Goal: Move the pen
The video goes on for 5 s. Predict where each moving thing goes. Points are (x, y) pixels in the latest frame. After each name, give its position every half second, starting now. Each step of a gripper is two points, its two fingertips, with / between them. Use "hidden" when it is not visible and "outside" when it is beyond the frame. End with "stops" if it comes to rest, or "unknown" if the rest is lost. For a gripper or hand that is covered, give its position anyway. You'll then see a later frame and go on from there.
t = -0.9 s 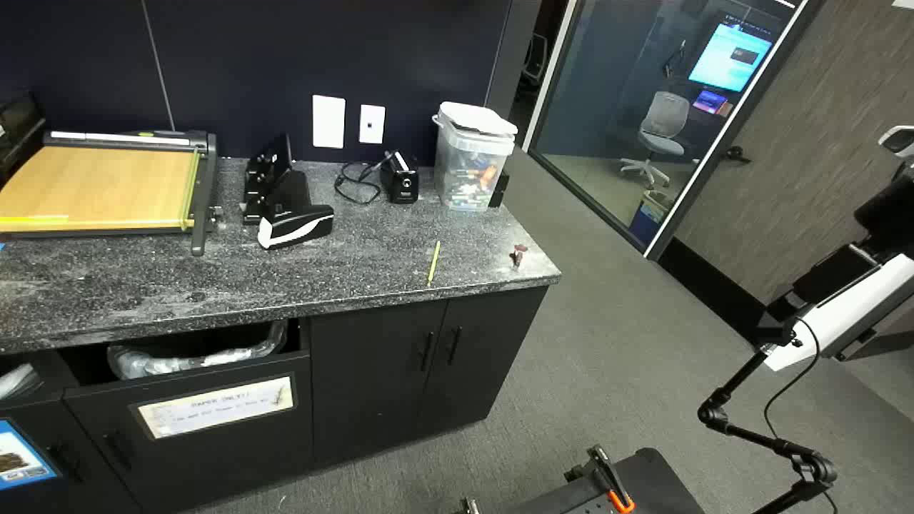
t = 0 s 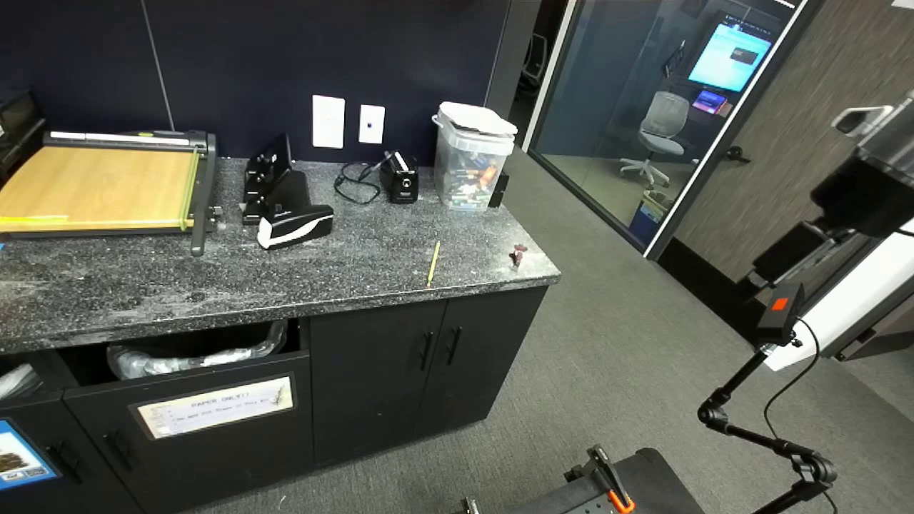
yellow pencil: (434, 264) (434, 264) (434, 264) (434, 264) (434, 264) (434, 264) (434, 264) (437, 264) (443, 264) (430, 259) (398, 260)
gripper: (769, 284)/(743, 297) (637, 239)/(600, 247) (548, 206)/(509, 209) (510, 206)/(472, 206) (487, 231)/(450, 230) (475, 260)/(439, 258) (467, 276)/(432, 273) (461, 282)/(434, 280) (453, 280)/(446, 280) (439, 276)/(436, 276) (403, 270)/(400, 270)

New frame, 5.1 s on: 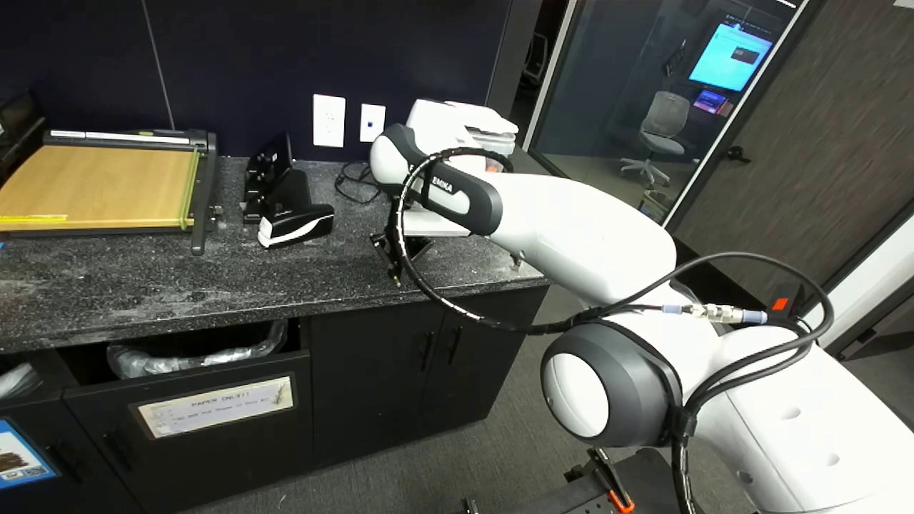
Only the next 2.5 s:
yellow pencil: (388, 261) (390, 270) (391, 278) stops
gripper: (399, 276)/(395, 276) (399, 291)/(395, 292) (401, 293)/(398, 293) (408, 291)/(401, 292) (426, 285)/(398, 288) (434, 281)/(398, 283)

